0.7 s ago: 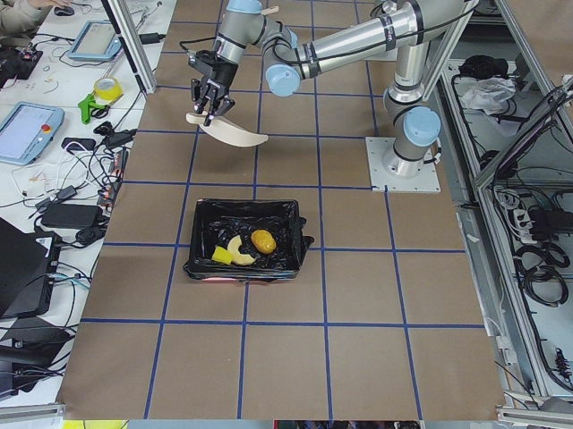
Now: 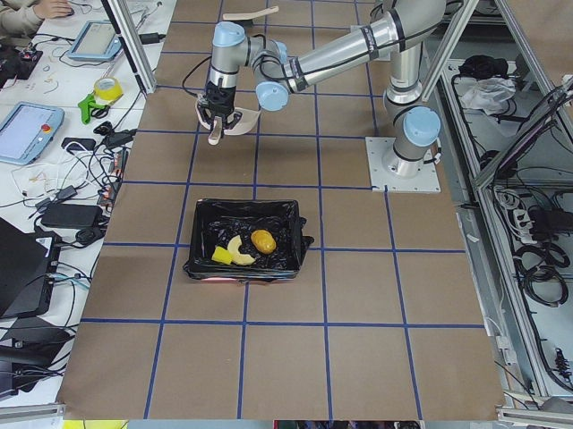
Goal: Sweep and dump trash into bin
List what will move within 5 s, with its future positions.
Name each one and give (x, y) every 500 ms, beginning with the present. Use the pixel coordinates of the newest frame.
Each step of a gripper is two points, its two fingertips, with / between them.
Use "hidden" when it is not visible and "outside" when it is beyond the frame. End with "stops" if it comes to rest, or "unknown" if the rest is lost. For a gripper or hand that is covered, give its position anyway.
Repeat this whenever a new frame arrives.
beige dustpan: (227, 120) (220, 124) (219, 129) (221, 133) stops
robot's left gripper: (222, 139)/(213, 137) (218, 146)/(209, 144) (218, 151)/(210, 150) (222, 155)/(213, 154) (223, 157)/(214, 156) (223, 157)/(214, 157) (224, 157)/(214, 157) (226, 152)/(208, 151) (220, 134)/(202, 128) (226, 119)/(212, 105) (237, 105)/(229, 86)

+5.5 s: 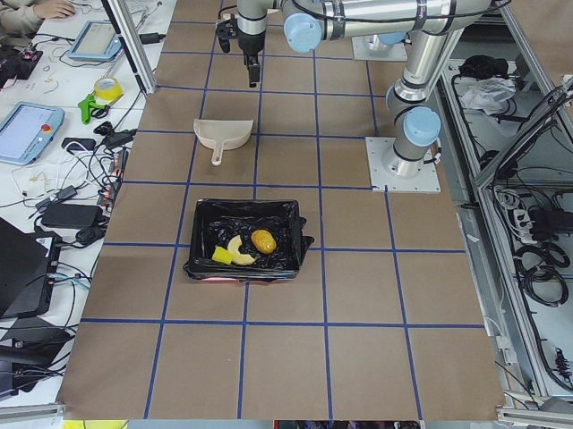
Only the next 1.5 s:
robot's left gripper: (251, 88)/(246, 67) (264, 80)/(261, 59) (270, 75)/(269, 55) (270, 77)/(271, 58)

